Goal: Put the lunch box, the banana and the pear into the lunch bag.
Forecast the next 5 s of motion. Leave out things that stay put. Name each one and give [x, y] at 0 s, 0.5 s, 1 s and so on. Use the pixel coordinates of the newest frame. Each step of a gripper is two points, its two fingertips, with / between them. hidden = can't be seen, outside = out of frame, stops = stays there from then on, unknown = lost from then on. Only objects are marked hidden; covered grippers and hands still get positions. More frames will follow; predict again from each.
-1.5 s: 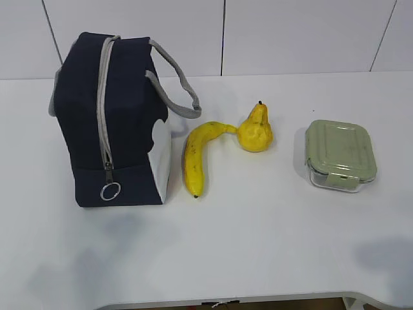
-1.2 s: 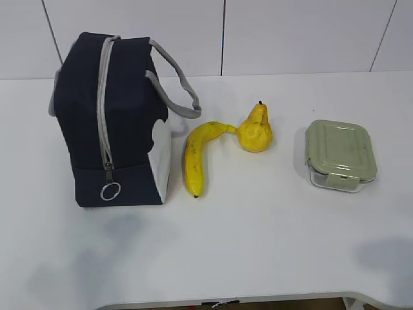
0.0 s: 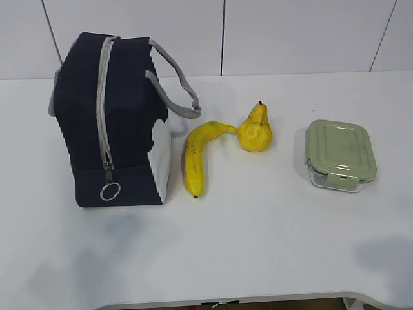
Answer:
robot's right gripper: outside outside outside outside [351, 101]/[377, 102] [390, 96]/[406, 108] [408, 95]/outside [384, 134]/[393, 154] [376, 138]/[384, 163] [376, 136]/[383, 160] [365, 140]/[372, 165]

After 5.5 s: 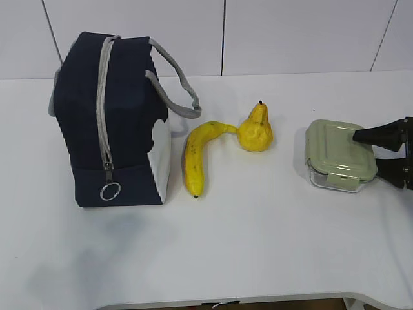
clear lunch box with green lid: [341, 156] [341, 156] [340, 156] [339, 156] [338, 156] [337, 156] [336, 156] [334, 156] stops
robot's right gripper: [356, 139]/[362, 164] [356, 139]/[362, 163] [355, 141]/[362, 164] [355, 143]/[361, 166] [354, 144]/[361, 167] [354, 147]/[360, 169] [353, 149]/[359, 169] stops

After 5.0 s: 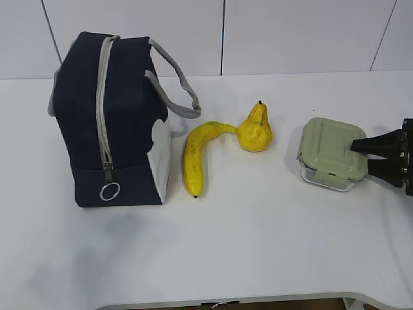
clear lunch box with green lid: [332, 154] [337, 156] [341, 151] [342, 127] [337, 101] [321, 74] [298, 47] [269, 21] [222, 19] [180, 20] [146, 24]
navy lunch bag with grey handles: [113, 121] [113, 121] [113, 121] [113, 121] [113, 121] [113, 121] [113, 121] [114, 121] [114, 119] [118, 119] [126, 122]
robot's left gripper: outside outside outside outside outside [4, 100]/[34, 84] [42, 100]/[68, 81] [57, 109]/[81, 91] [73, 97]/[76, 94] [81, 92]/[81, 92] [89, 94]/[89, 94]
robot's right gripper: [354, 150]/[358, 166] [359, 148]/[364, 164] [363, 142]/[368, 159] [368, 126]/[373, 144] [352, 98]/[358, 116] [349, 64]/[355, 83] [323, 37]/[328, 58] [292, 3]/[297, 27] outside/[252, 19] outside/[214, 20] outside/[183, 21]

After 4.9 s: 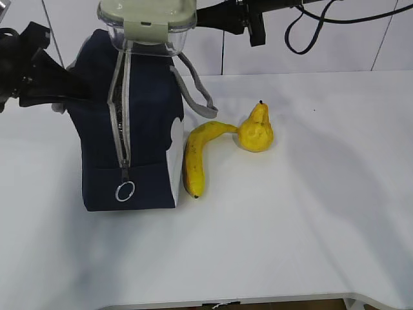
clear lunch box with green lid: [148, 18] [135, 54] [155, 80] [144, 94] [140, 103] [136, 111] [133, 119] [130, 129] [127, 139] hidden hidden
navy lunch bag with grey handles: [126, 121] [128, 123] [133, 123] [132, 124] [129, 125] [127, 126] [125, 126] [124, 127] [122, 127] [115, 127] [106, 127]
robot's left gripper: [89, 94]/[89, 94] [88, 95]/[88, 95] [89, 95]/[89, 95] [90, 96]/[90, 96] [90, 96]/[90, 96] [91, 97]/[91, 97] [91, 98]/[91, 98] [92, 100]/[92, 99] [92, 101]/[92, 100] [89, 105]/[90, 105] [88, 108]/[88, 108]
robot's right gripper: outside/[187, 16] [159, 33]/[174, 55] [176, 64]/[194, 78] [139, 83]/[160, 88] [133, 93]/[152, 93] [125, 106]/[144, 105] [124, 109]/[144, 108] [124, 113]/[144, 110] [128, 89]/[148, 81] [177, 46]/[195, 31] [228, 23]/[250, 16]

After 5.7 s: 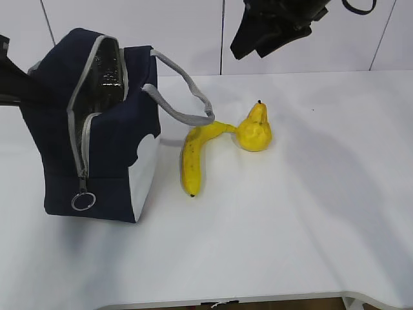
yellow banana: [200, 153] [200, 153] [200, 153] [200, 153] [200, 153] [200, 153] [200, 153] [200, 153] [200, 153] [204, 147] [208, 140]
navy lunch bag with grey handles: [94, 127] [84, 130] [76, 132] stops
robot's left gripper: [47, 98]/[47, 98] [21, 105]/[21, 105] [15, 108]/[15, 108] [15, 111]/[15, 111] stops
robot's right gripper: [235, 53]/[256, 51] [235, 69]/[256, 68] [222, 91]/[243, 95] [203, 100]/[223, 107] [201, 106]/[222, 114] [188, 141]/[213, 141] [180, 138]/[206, 140] [180, 138]/[207, 141] [181, 146]/[207, 149] [181, 152]/[206, 155] [181, 152]/[196, 155]

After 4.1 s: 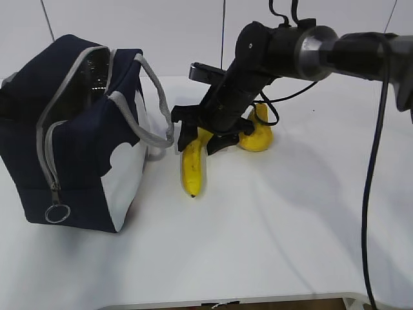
yellow banana: [200, 153] [205, 145] [209, 138] [214, 130] [212, 96] [178, 60] [128, 33] [123, 26] [117, 19] [128, 24] [151, 31]
robot's left gripper: [15, 112]/[16, 112] [16, 112]/[16, 112] [16, 112]/[16, 112] [16, 112]/[16, 112] [16, 112]/[16, 112] [19, 110]/[19, 110] [23, 105]/[23, 105] stops
robot's right gripper: [181, 148]/[207, 151] [181, 152]/[204, 155] [180, 151]/[194, 153] [195, 123]/[210, 123] [198, 82]/[214, 82] [164, 49]/[180, 53] [109, 4]/[127, 18] outside outside outside/[124, 1] outside/[146, 6]

